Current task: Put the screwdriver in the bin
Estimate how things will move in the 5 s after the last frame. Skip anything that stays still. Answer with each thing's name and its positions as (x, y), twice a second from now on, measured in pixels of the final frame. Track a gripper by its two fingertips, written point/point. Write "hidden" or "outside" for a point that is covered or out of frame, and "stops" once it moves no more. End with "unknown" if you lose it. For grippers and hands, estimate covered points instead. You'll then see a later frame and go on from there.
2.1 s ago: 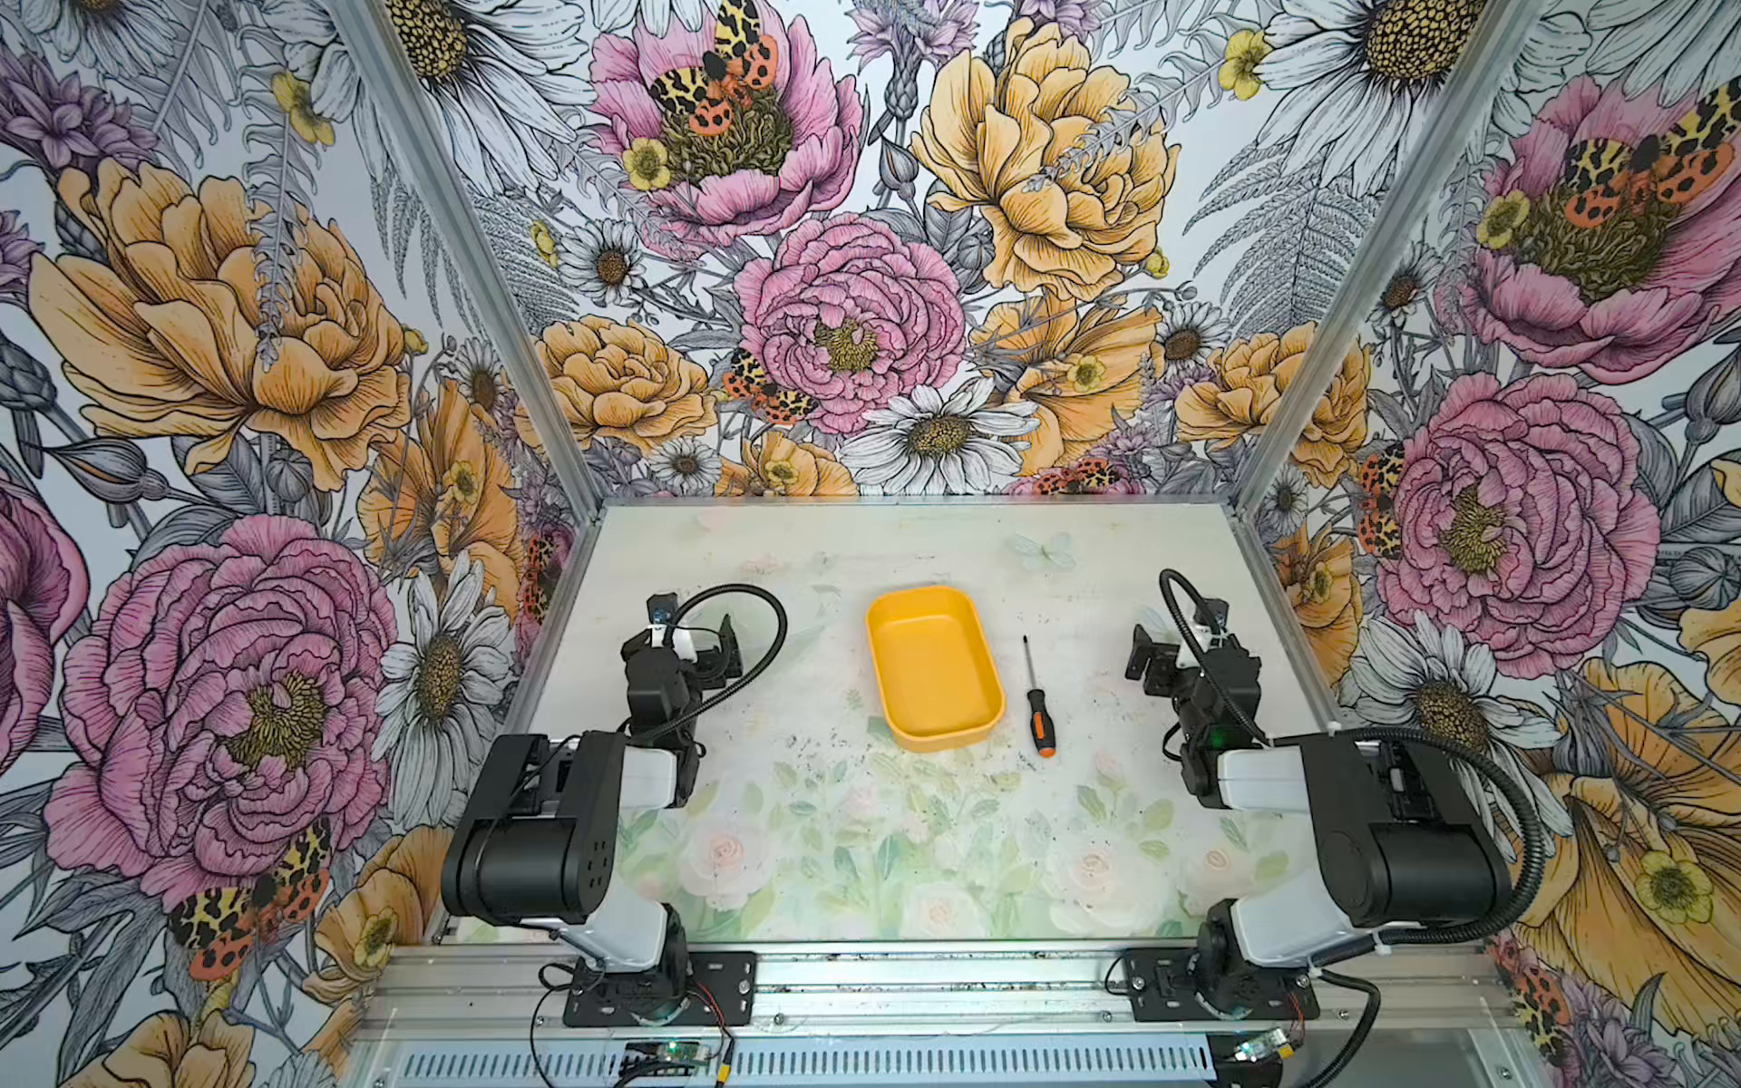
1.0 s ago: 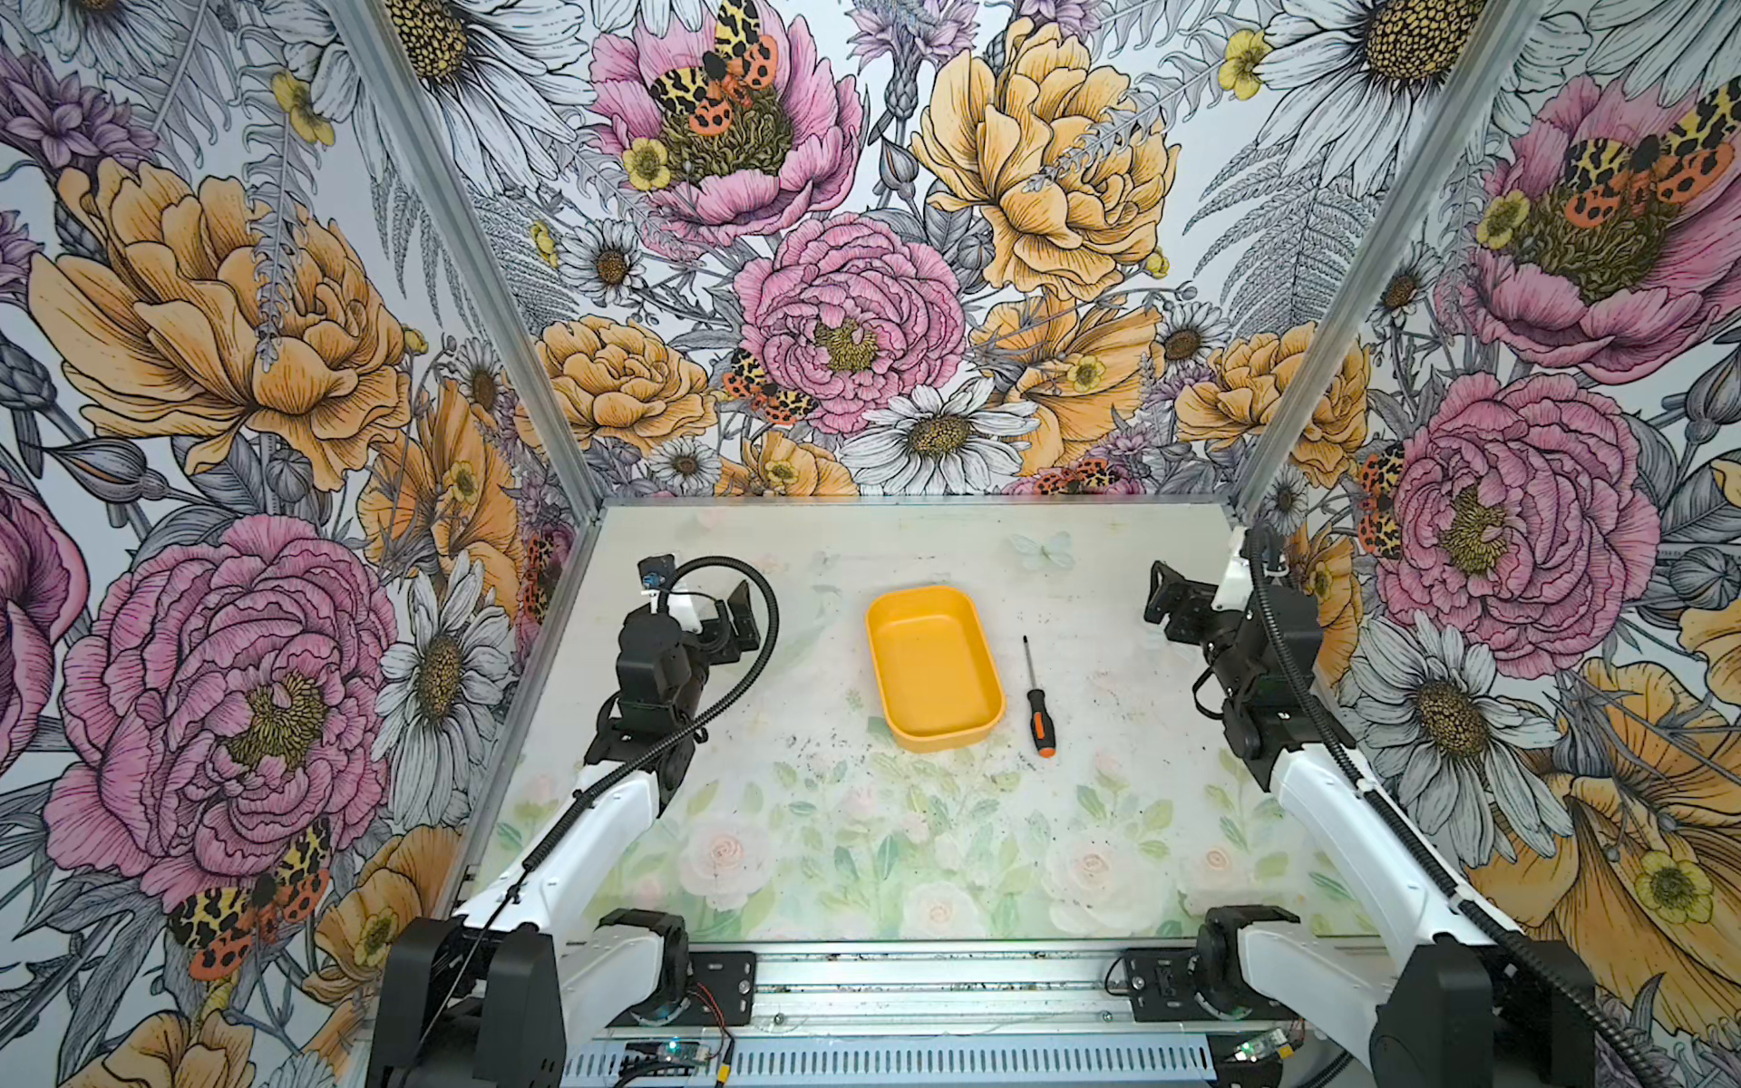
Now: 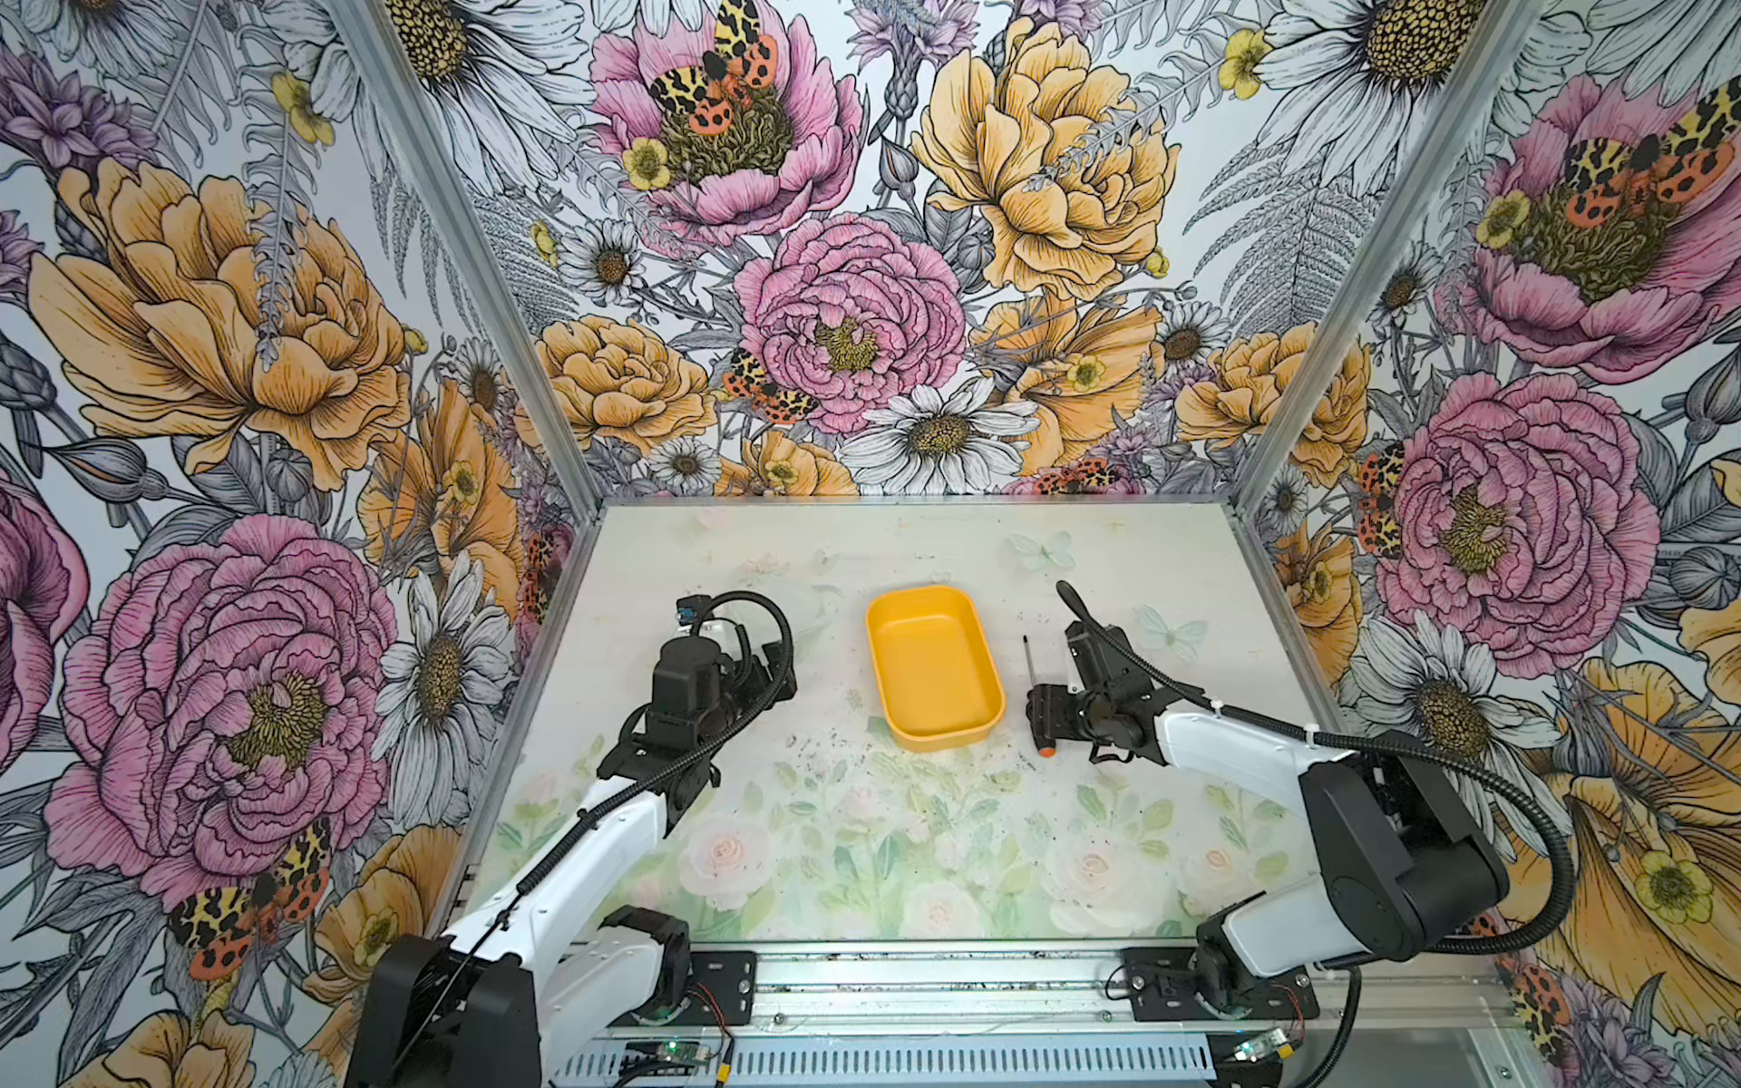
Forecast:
black and orange screwdriver: (1036, 699) (1036, 699) (1036, 699) (1060, 678) (1034, 530) (955, 569) (954, 649) (946, 675) stops
right gripper: (1031, 718)/(1061, 702) (1027, 718)/(1055, 708) (1032, 716)/(1051, 709) (1054, 694)/(1070, 689) (1026, 550)/(1045, 544) (949, 595)/(969, 587) (949, 668)/(968, 663) (941, 691)/(960, 686) stops

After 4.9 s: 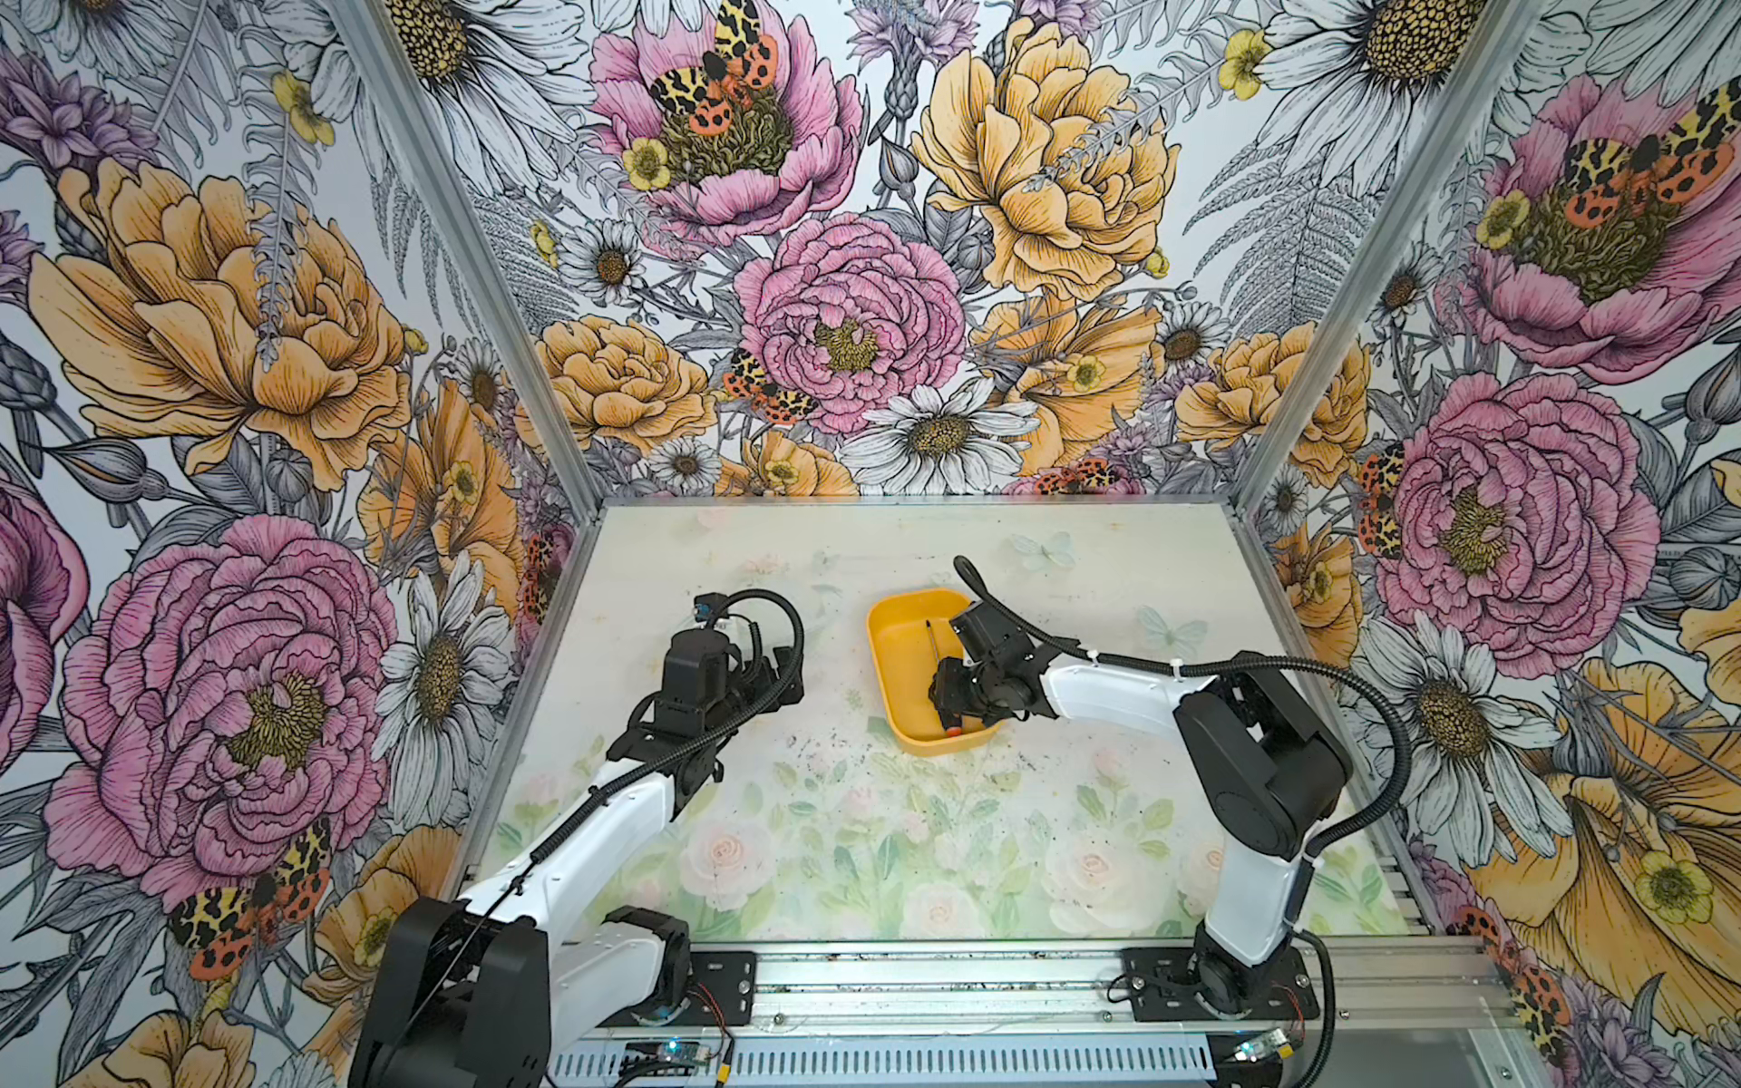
left gripper: (754, 636)/(792, 645) (754, 634)/(792, 642) (759, 623)/(797, 631) (705, 601)/(751, 596) (675, 610)/(724, 604) (675, 625)/(724, 620) stops
right gripper: (930, 696)/(963, 688) (933, 680)/(966, 672) (966, 631)/(998, 620) (1137, 612)/(1175, 615) (1148, 629)/(1190, 634) stops

